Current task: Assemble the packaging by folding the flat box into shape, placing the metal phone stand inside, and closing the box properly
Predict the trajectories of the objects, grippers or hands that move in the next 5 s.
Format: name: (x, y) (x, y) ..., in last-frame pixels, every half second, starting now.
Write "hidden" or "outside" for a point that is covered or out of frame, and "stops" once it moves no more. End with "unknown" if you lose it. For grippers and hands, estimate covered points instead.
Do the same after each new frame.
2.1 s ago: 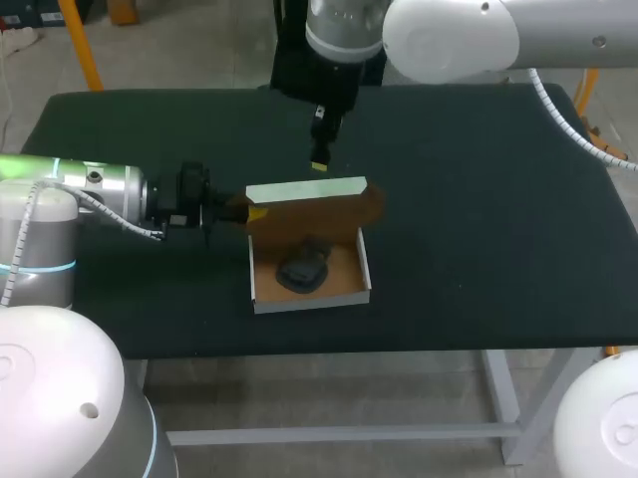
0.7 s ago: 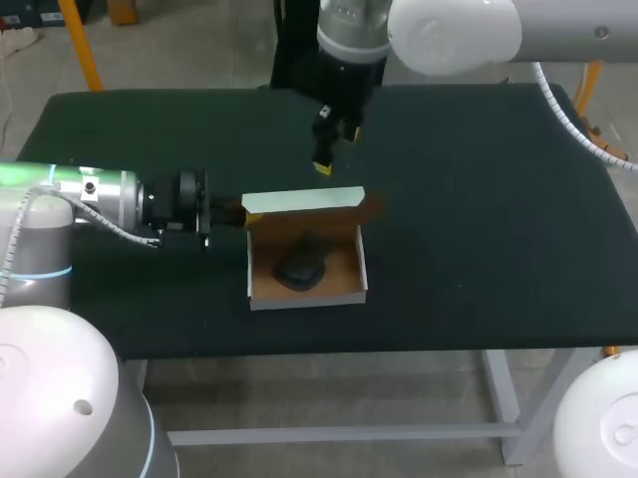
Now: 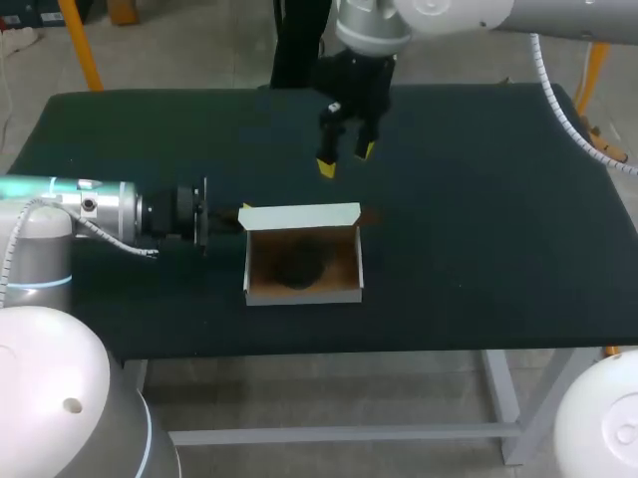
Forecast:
robot's left gripper: (254, 218) (251, 222) (250, 229) (251, 230) (249, 236) (252, 242) stops
robot's right gripper: (348, 160) (356, 162) (356, 163) (357, 163) (369, 176) (374, 192) (372, 212) (367, 226) (364, 240) (364, 245) (364, 248)

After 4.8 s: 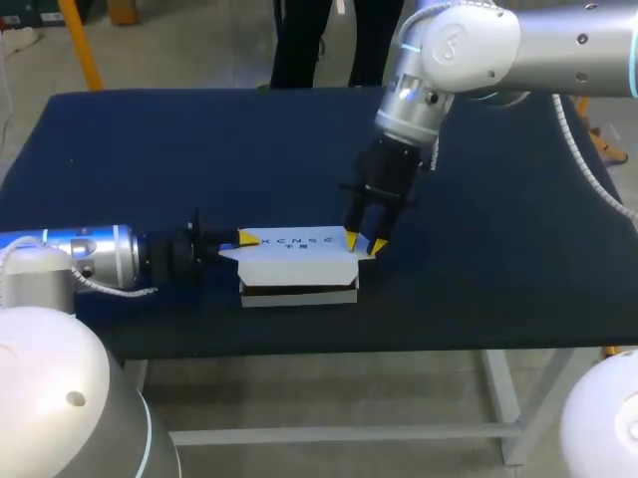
robot's left gripper: (251, 245) (243, 245) (217, 253) (192, 237) (193, 226) (206, 208) (219, 200) (235, 202) (245, 201) (248, 204) (250, 218)

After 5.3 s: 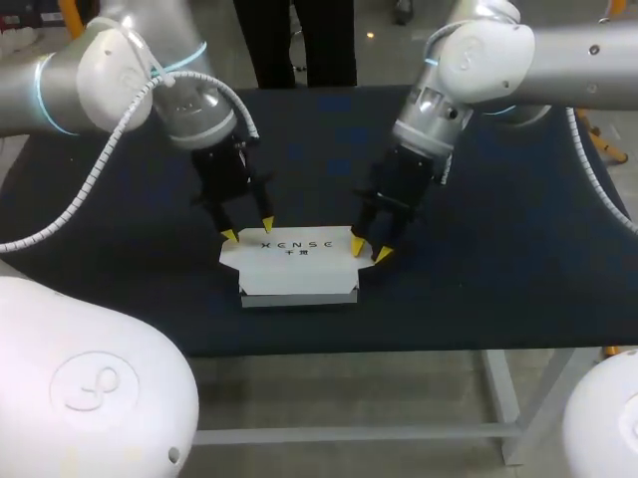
robot's left gripper: (249, 230) (246, 241) (248, 249) (247, 251) (241, 255) (240, 261) (243, 262) stops

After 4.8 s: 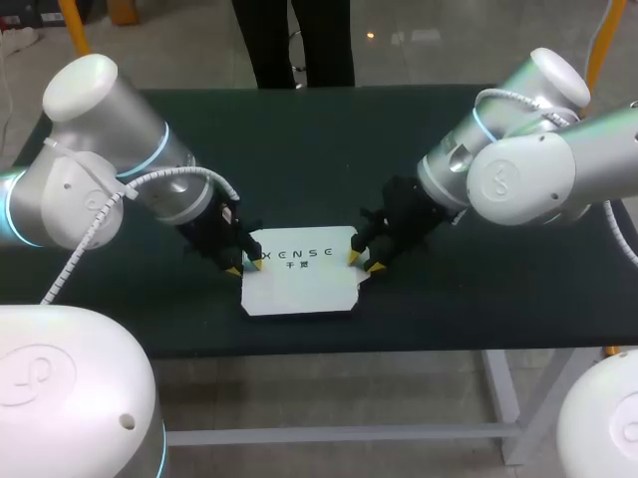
robot's left gripper: (247, 265) (246, 265) (247, 267) (247, 269) (245, 273) (242, 275) (242, 273) (243, 273) (242, 274) (240, 277) (236, 277)

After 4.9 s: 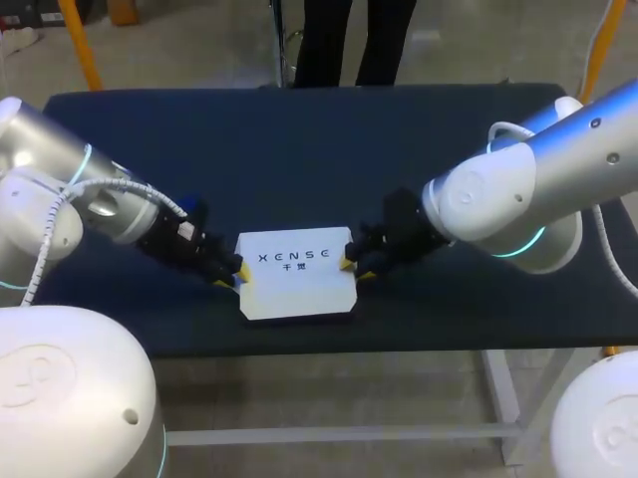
white cardboard box: (296, 273) (298, 273) (299, 273) (300, 272) (300, 268) (299, 264) (298, 261) (297, 258) stops
robot's left gripper: (234, 277) (239, 274) (240, 274) (241, 271) (242, 268) (241, 263) (240, 256) (239, 252) (239, 250) stops
robot's right gripper: (355, 269) (356, 271) (357, 272) (356, 270) (357, 265) (356, 259) (354, 254) (353, 251) stops

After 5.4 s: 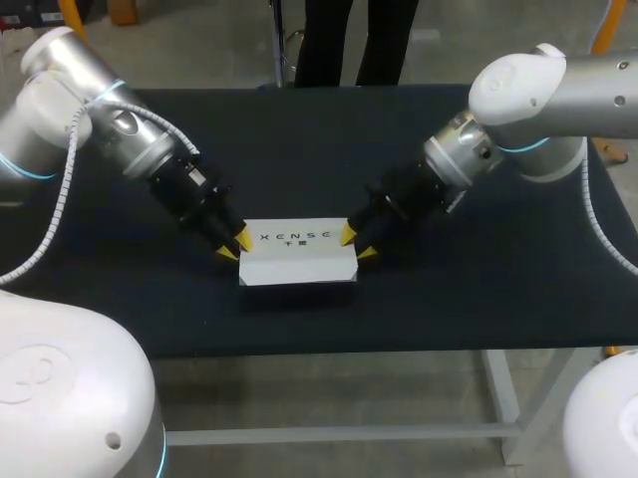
robot's left gripper: (239, 247) (238, 247) (238, 247) (237, 245) (238, 243) (240, 237) (239, 233) (239, 232) (239, 233) (241, 230) (241, 224)
robot's right gripper: (355, 247) (356, 246) (356, 244) (355, 243) (354, 240) (355, 236) (356, 235) (356, 235) (356, 235) (356, 231) (356, 227)

